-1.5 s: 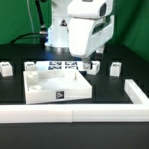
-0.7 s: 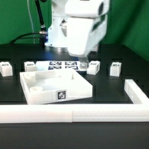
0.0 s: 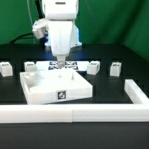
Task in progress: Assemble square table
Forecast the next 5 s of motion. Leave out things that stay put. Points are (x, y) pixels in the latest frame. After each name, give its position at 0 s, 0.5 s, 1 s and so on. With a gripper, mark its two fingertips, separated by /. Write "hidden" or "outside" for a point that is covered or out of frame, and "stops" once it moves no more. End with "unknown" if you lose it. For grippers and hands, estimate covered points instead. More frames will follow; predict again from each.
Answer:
white square tabletop: (55, 85) (55, 85) (55, 85) (55, 86) (54, 86) (54, 86) (55, 87) (81, 92) (88, 93) (96, 94) (101, 95)
gripper: (61, 66)/(61, 57) (46, 68)/(43, 61) (43, 70)/(40, 62) (45, 82)/(43, 74) (44, 79)/(43, 77) (44, 78)/(43, 77) (52, 78)/(52, 78) (75, 82)/(75, 81) (74, 82)/(74, 81) (92, 86)/(92, 85) (92, 86)/(92, 85)

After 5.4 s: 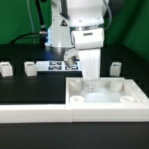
gripper: (92, 90)/(91, 82) (92, 90)/(91, 82) (92, 80)/(94, 73) (102, 71)/(112, 65) (106, 66)/(125, 62) (107, 65)/(129, 62) (105, 63)/(128, 62) (107, 64)/(128, 64) (104, 65)/(125, 66) (105, 66)/(125, 68) (108, 69)/(128, 70)

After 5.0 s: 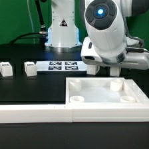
white table leg: (116, 69) (117, 69) (117, 69) (116, 57) (114, 46) (113, 42) (120, 44) (124, 48) (131, 57) (131, 59) (131, 69)
gripper: (108, 69)/(128, 70) (114, 69)/(122, 70) (114, 69)/(122, 70) (109, 50)/(119, 49) (107, 47)/(117, 46) (107, 39)/(119, 36) (113, 38)/(126, 36) (115, 40)/(128, 38) (124, 48)/(137, 47) (123, 50)/(136, 48) (124, 60)/(137, 59)

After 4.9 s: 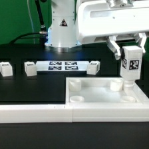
white table leg: (131, 67) (130, 78) (130, 83) (129, 83) (127, 83) (127, 83) (127, 83) (127, 83) (128, 83) stops
gripper: (124, 56)/(137, 55) (124, 69)/(136, 67) (123, 74)/(136, 73) (122, 75)/(137, 74) (115, 76)/(143, 73) (114, 77)/(143, 73) (117, 78)/(145, 73) (119, 79)/(146, 72) (125, 77)/(142, 74) (122, 77)/(136, 76) (123, 78)/(133, 79)

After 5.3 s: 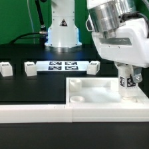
gripper: (128, 79)/(135, 81) (124, 75)/(147, 77) (119, 77)/outside (117, 81)/(146, 75) (123, 79)/(137, 78) (121, 80)/(134, 81) (126, 79)/(133, 82) (119, 77)/(144, 80) (117, 79)/(147, 78) (119, 82)/(147, 77) (124, 81)/(138, 80)

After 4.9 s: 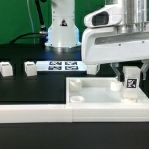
white table leg: (131, 85) (128, 85) (129, 86) (130, 86) (130, 86) (130, 86) (131, 87) (129, 87) (128, 87) (129, 88) (129, 88)
gripper: (124, 81)/(138, 80) (123, 80)/(137, 80) (127, 81)/(136, 84) (121, 79)/(144, 83) (118, 80)/(148, 79) (121, 82)/outside (125, 81)/(140, 80) (123, 81)/(137, 82) (124, 80)/(131, 82) (121, 78)/(141, 82) (116, 80)/(146, 79)

